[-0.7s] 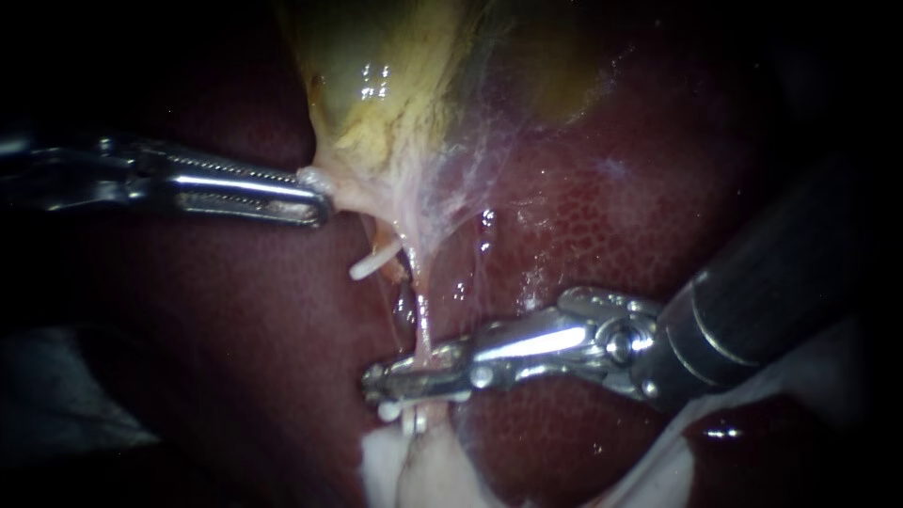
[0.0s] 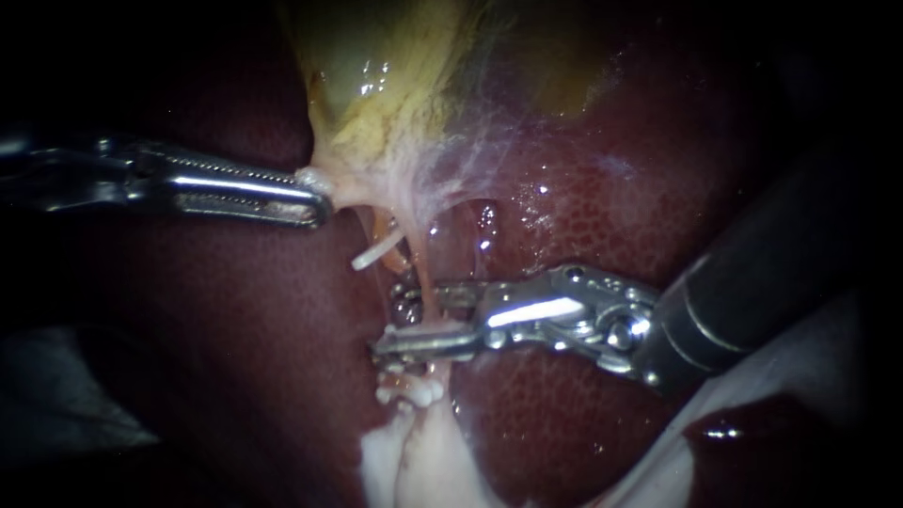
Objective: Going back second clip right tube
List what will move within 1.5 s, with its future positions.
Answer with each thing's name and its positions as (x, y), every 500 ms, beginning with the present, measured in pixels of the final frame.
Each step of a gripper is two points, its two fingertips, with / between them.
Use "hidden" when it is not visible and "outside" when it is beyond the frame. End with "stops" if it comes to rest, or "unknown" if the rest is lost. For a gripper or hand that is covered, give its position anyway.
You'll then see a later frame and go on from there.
right gripper: (395, 296)/(372, 349) (470, 270)/(444, 338) (547, 247)/(537, 333) (578, 250)/(574, 339)

